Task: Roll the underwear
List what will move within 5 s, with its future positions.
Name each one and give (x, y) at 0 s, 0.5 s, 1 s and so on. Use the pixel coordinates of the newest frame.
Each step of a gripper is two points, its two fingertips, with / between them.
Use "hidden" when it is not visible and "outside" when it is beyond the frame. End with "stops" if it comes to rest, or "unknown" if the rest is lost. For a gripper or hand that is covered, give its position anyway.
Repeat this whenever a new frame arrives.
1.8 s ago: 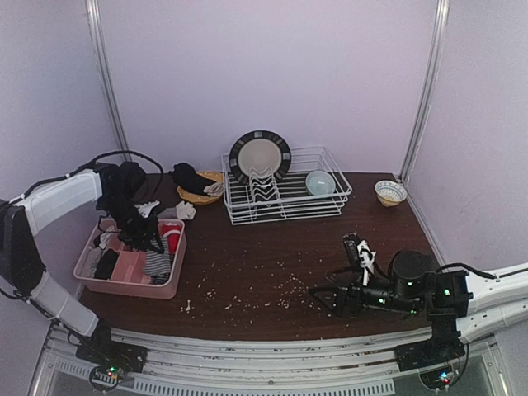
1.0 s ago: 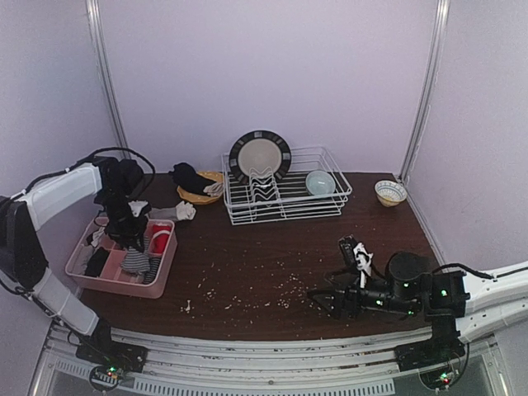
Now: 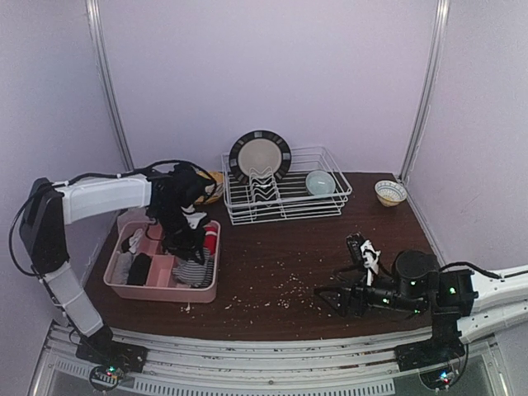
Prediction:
pink divided organizer box: (163, 261) (186, 257) stops
grey striped rolled underwear: (191, 269) (218, 258) (209, 265) (202, 267) stops
pink underwear with cream waistband: (131, 220) (131, 220) (131, 220) (131, 220) (131, 220) (131, 220) (131, 220) (131, 220) (131, 220) (131, 221) (138, 195)
left gripper: (203, 263)/(198, 263) (225, 248)/(219, 250) (213, 258)/(207, 259) (206, 261)/(201, 261) (209, 275)/(204, 276) (214, 266)/(210, 267) (185, 234)/(180, 243) (152, 211)/(145, 230) (153, 211)/(141, 234) (143, 204)/(126, 220) (143, 194)/(133, 205)
right gripper: (314, 290)/(332, 273) (316, 288)/(336, 270) (319, 285)/(338, 268) (318, 286)/(337, 269) (317, 286)/(337, 270) (317, 286)/(337, 270) (336, 274)/(343, 251) (371, 257)/(366, 229) (387, 256)/(387, 230) (374, 262)/(369, 237) (380, 254)/(372, 227)

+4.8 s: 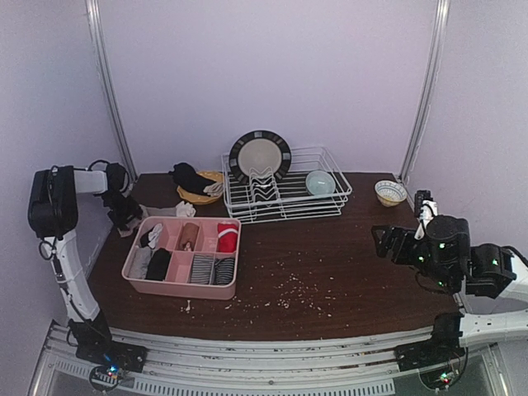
pink divided organizer box: (182, 258) (182, 258) (182, 258) (182, 258) (173, 259) (140, 254) stops
grey striped rolled underwear: (201, 270) (201, 270) (201, 270) (201, 270) (191, 269) (148, 266) (145, 265) hidden hidden hidden hidden
pink underwear with cream waistband: (130, 221) (154, 136) (279, 201) (306, 275) (308, 282) (307, 282) hidden (295, 277) (284, 276) (284, 290) (282, 294)
left gripper: (139, 218)/(126, 231) (153, 139)/(148, 145) (273, 203)/(270, 207) (311, 266)/(301, 276) (274, 272)/(266, 282) (216, 255)/(209, 265) (212, 253)/(206, 266) (193, 258)/(186, 269) (202, 270)/(193, 284) (233, 296)/(224, 306) (234, 295)/(226, 306)
right gripper: (380, 255)/(372, 229) (382, 252)/(373, 223) (381, 257)/(370, 228) (380, 265)/(370, 238) (341, 291)/(333, 273) (317, 299)/(309, 285) (299, 306)/(285, 290) (304, 296)/(292, 281) (305, 295)/(297, 283) (296, 316)/(288, 305) (291, 318)/(284, 300)

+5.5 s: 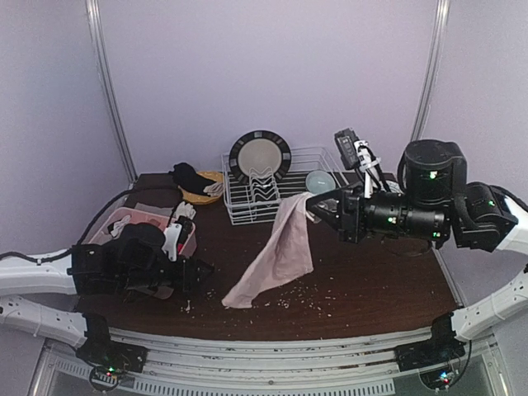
pink underwear with cream waistband: (276, 256) (296, 266) (306, 301) (277, 314) (292, 339) (312, 338) (310, 338) (309, 338) (312, 331) stops
left gripper: (214, 268)/(206, 276) (214, 271)/(208, 278) (226, 283)/(217, 290) (213, 267)/(213, 276) (198, 256)/(204, 275) (252, 304)/(230, 326) (277, 285)/(264, 304) (273, 290)/(260, 308) (289, 303)/(274, 314) (278, 307)/(261, 317) (267, 305)/(254, 315)
right gripper: (307, 207)/(307, 202) (329, 257)/(327, 249) (304, 281)/(300, 276) (280, 289)/(280, 285) (325, 274)/(324, 270) (343, 290)/(341, 286) (327, 303)/(325, 298) (333, 353)/(320, 348) (358, 326)/(354, 320) (362, 320)/(360, 313) (350, 316)/(347, 308)

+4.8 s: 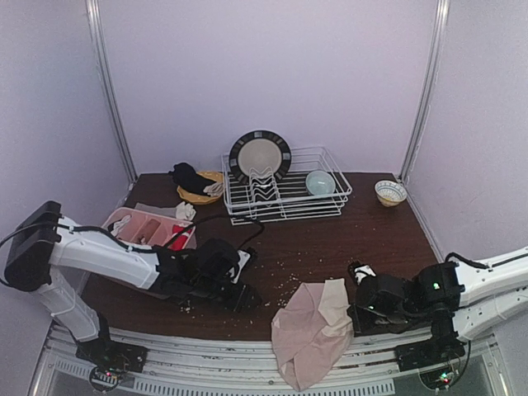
pink underwear with cream waistband: (312, 329) (312, 329) (284, 297) (275, 298) (270, 299) (270, 299) (271, 299) (271, 299) (275, 299) (295, 271) (288, 289)
left gripper: (261, 300)/(246, 312) (282, 316)/(272, 322) (239, 293)/(234, 298) (232, 292)/(223, 302) (237, 283)/(223, 296) (276, 261)/(264, 272) (294, 257)/(284, 266) (300, 257)/(291, 263) (283, 252)/(276, 258) (263, 232)/(260, 236) (251, 229)/(244, 246)
right gripper: (351, 317)/(347, 309) (350, 314)/(347, 307) (347, 300)/(345, 292) (338, 305)/(333, 296) (323, 307)/(317, 296) (330, 309)/(325, 299) (334, 310)/(330, 300) (338, 310)/(333, 300) (340, 289)/(337, 283) (344, 295)/(342, 290) (353, 275)/(350, 268)

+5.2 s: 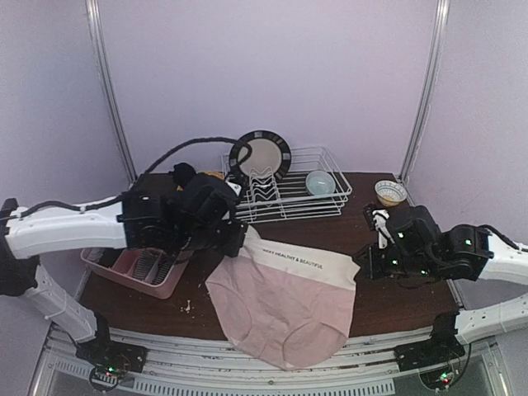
pink underwear with cream waistband: (284, 299) (299, 298) (300, 290) (300, 289) (300, 289) (300, 289) (300, 289) (302, 289) (308, 288) (315, 288) (315, 288)
left gripper: (247, 229)/(238, 252) (274, 250)/(269, 255) (290, 245)/(282, 252) (304, 292)/(289, 308) (328, 317)/(313, 333) (358, 329)/(347, 340) (360, 331)/(349, 341) (359, 327)/(346, 337) (360, 327)/(346, 337) (364, 323)/(348, 335) (378, 328)/(366, 338)
right gripper: (356, 265)/(353, 258) (360, 280)/(359, 273) (356, 269)/(352, 265) (358, 277)/(353, 272) (361, 279)/(356, 272) (365, 276)/(360, 268) (364, 276)/(358, 269) (365, 275)/(360, 269) (373, 274)/(369, 268) (380, 272)/(376, 266) (384, 276)/(379, 268)

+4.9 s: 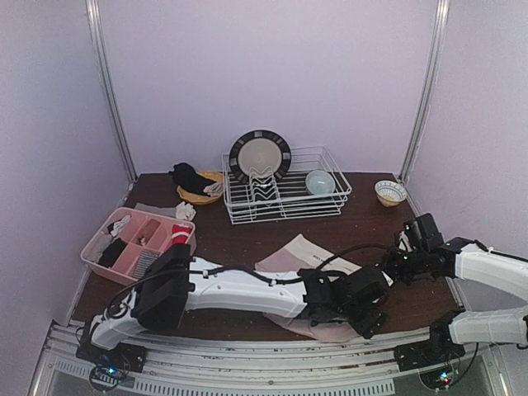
pink underwear with cream waistband: (315, 288) (315, 288) (317, 289) (314, 293) (311, 297) (304, 287) (299, 281) stops
left gripper: (379, 328)/(367, 338) (374, 328)/(363, 338) (370, 328)/(357, 338) (357, 318)/(341, 328) (329, 296)/(313, 310) (305, 274)/(286, 287) (284, 261)/(271, 272) (280, 262)/(269, 276) (280, 273)/(267, 283) (285, 280)/(271, 289) (282, 291)/(269, 301)
right gripper: (384, 276)/(380, 268) (383, 277)/(378, 270) (380, 277)/(375, 271) (384, 274)/(380, 269) (371, 263)/(368, 258) (345, 245)/(343, 241) (324, 236)/(321, 230) (318, 239)/(314, 233) (320, 225)/(311, 216) (307, 279)/(300, 274) (318, 299)/(313, 290)

